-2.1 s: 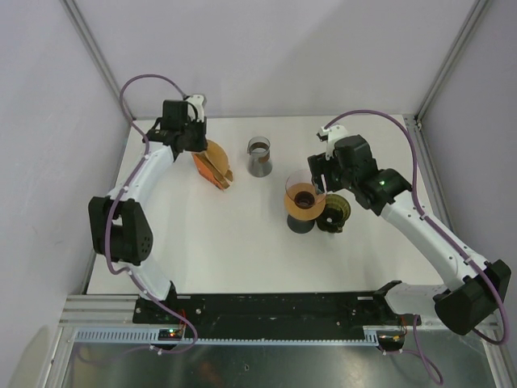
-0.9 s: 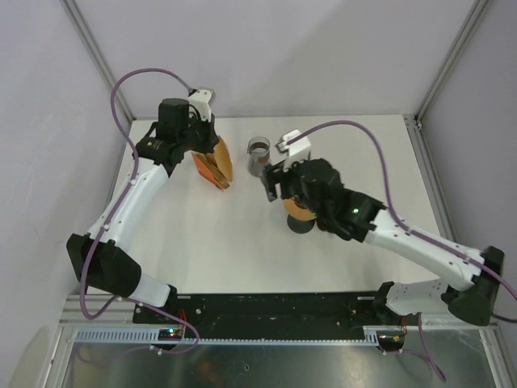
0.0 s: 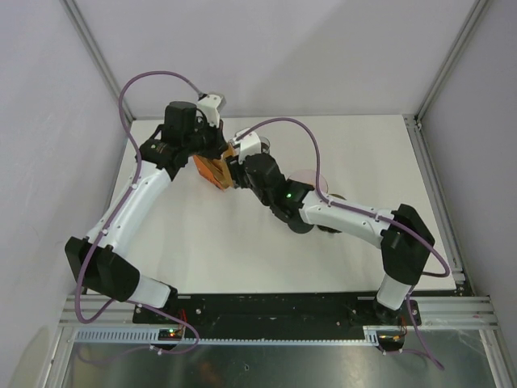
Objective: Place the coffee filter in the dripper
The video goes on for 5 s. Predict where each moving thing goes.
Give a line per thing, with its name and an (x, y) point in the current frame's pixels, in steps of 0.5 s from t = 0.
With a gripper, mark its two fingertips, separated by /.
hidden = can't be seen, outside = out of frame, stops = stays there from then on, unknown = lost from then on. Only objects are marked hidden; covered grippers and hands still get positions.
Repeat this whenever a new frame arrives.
rounded brown paper filter: (229, 163) (237, 165) (257, 150) (301, 164) (313, 188) (302, 183) stops
robot's left gripper: (228, 146)/(228, 146) (229, 147)/(229, 147) (215, 123)/(238, 134) (219, 128)/(241, 140) (232, 133)/(252, 147) (240, 141)/(258, 155) (266, 158)/(281, 172) (280, 170)/(289, 177) stops
robot's right gripper: (232, 167)/(247, 160) (247, 162)/(247, 162) (274, 145)/(274, 145) (318, 165)/(318, 165) (321, 185)/(321, 185) (313, 185)/(313, 185) (314, 186)/(314, 186) (315, 186)/(315, 186) (310, 181)/(325, 174) (306, 173)/(319, 165) (307, 181)/(307, 181)

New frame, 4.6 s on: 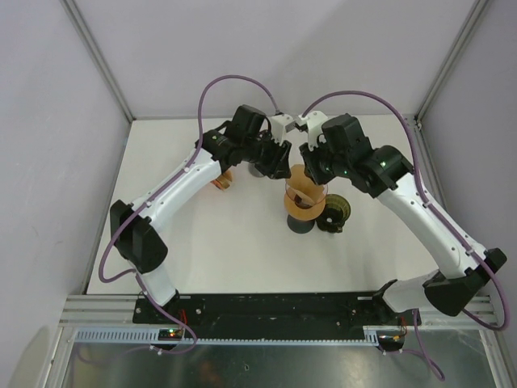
rounded brown paper filter: (305, 184) (305, 184) (303, 186) (305, 188) (306, 193) stops
robot's left gripper: (284, 171)/(291, 176) (284, 170)/(291, 176) (273, 169)/(285, 177) (263, 151)/(277, 160) (254, 145)/(268, 154) stops
robot's right gripper: (307, 172)/(310, 169) (306, 186)/(306, 186) (304, 189)/(304, 189) (309, 197)/(309, 197) (301, 201)/(301, 201) (302, 202)/(302, 202) (301, 194)/(305, 190) (301, 185)/(309, 179) (306, 180)/(307, 179) (296, 198)/(296, 198) (295, 199)/(295, 199)

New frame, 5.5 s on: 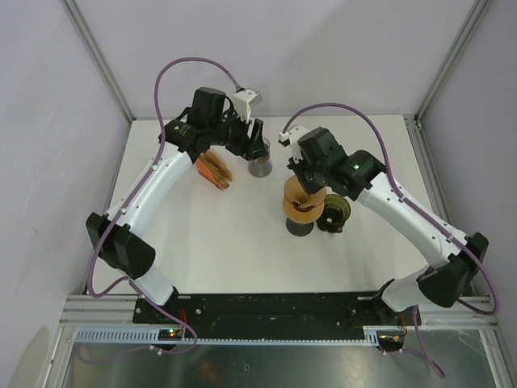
rounded brown paper filter: (305, 191) (305, 189) (305, 188) (305, 184) (305, 180) (305, 173) (304, 160) (303, 155) (301, 149) stops
clear dripper with wooden collar and base: (303, 206) (303, 206) (303, 205) (303, 201) (304, 197) (303, 189) (303, 176) (301, 171) (300, 166) stops
robot's left gripper: (253, 144)/(267, 153) (249, 142)/(264, 151) (223, 134)/(242, 142) (220, 134)/(240, 142) (220, 135)/(239, 142) (220, 134)/(239, 142) (220, 134)/(238, 142) (219, 134)/(238, 142) (220, 136)/(239, 143) (221, 143)/(240, 149) (231, 137)/(251, 145)
robot's right gripper: (303, 182)/(303, 182) (276, 237)/(276, 237) (283, 255)/(283, 255) (291, 243)/(291, 243) (300, 233)/(300, 233) (303, 219)/(303, 219) (310, 206)/(310, 206) (312, 194)/(312, 194) (304, 199)/(304, 199) (290, 209)/(292, 204) (285, 209)/(301, 182)

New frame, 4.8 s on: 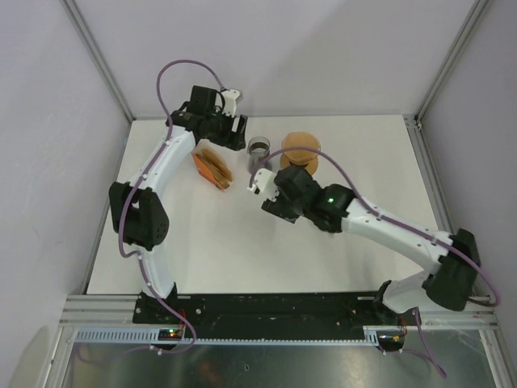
small glass carafe: (259, 157) (259, 157) (257, 163) (255, 168) (257, 182) (265, 210) (271, 221) stops
dark green dripper: (333, 213) (333, 213) (333, 213) (333, 213) (333, 213) (333, 213) (333, 213) (333, 213) (333, 212) (334, 209) (318, 198)
robot's left gripper: (226, 139)/(245, 146) (238, 135)/(257, 143) (245, 140)/(255, 144) (252, 147)/(252, 147) (246, 169)/(246, 169) (261, 194)/(261, 194) (270, 206)/(270, 206) (270, 203)/(272, 206) (267, 187)/(277, 200) (249, 168)/(263, 183) (223, 160)/(241, 172)
robot's right gripper: (283, 208)/(292, 190) (301, 197)/(324, 172) (308, 200)/(331, 176) (309, 200)/(333, 176) (332, 183)/(362, 171) (353, 199)/(378, 204) (346, 206)/(364, 211) (342, 210)/(354, 213) (345, 208)/(345, 209) (349, 207)/(349, 207) (333, 188)/(333, 188)

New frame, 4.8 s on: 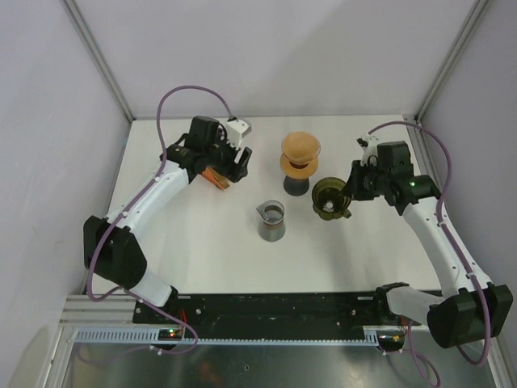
dark green dripper: (331, 198) (291, 199) (273, 201) stops
robot's left gripper: (230, 161)/(247, 173) (217, 162)/(236, 173) (215, 163)/(235, 174) (215, 163)/(234, 174) (216, 163)/(235, 174) (216, 163)/(235, 174) (213, 153)/(234, 164) (213, 149)/(231, 152) (207, 149)/(219, 147) (208, 152)/(216, 150) (210, 152)/(215, 150)
robot's right gripper: (343, 192)/(343, 192) (300, 188)/(300, 188) (280, 191)/(281, 190) (279, 192)/(280, 191) (279, 192)/(281, 191) (276, 193)/(286, 190) (277, 176)/(299, 164) (300, 160)/(327, 150) (303, 164)/(329, 155) stops

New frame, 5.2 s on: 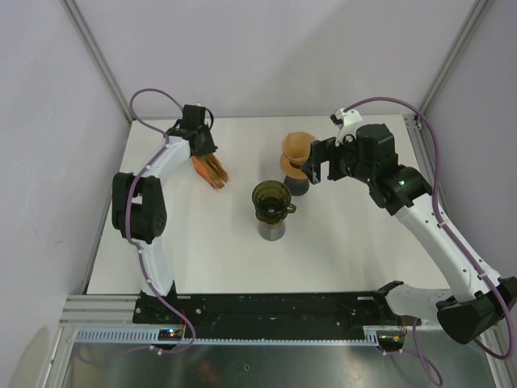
angular brown paper filter: (212, 167) (210, 166) (210, 166) (210, 166) (210, 166) (210, 166) (212, 165) (211, 165) (211, 157) (216, 149) (219, 150)
robot's left gripper: (209, 151)/(212, 151) (209, 154)/(215, 152) (208, 149)/(214, 147) (197, 147)/(202, 146) (201, 152)/(205, 151) (205, 157)/(208, 156) (209, 158)/(209, 158) (211, 155)/(211, 155) (204, 142)/(204, 142) (212, 141)/(212, 141) (218, 144)/(218, 144)
robot's right gripper: (303, 166)/(329, 157) (302, 167)/(328, 157) (300, 168)/(326, 158) (301, 170)/(327, 159) (301, 170)/(327, 159) (301, 170)/(327, 160) (302, 170)/(328, 159) (302, 170)/(328, 160) (294, 174)/(319, 161) (234, 175)/(259, 155) (217, 166)/(236, 152)

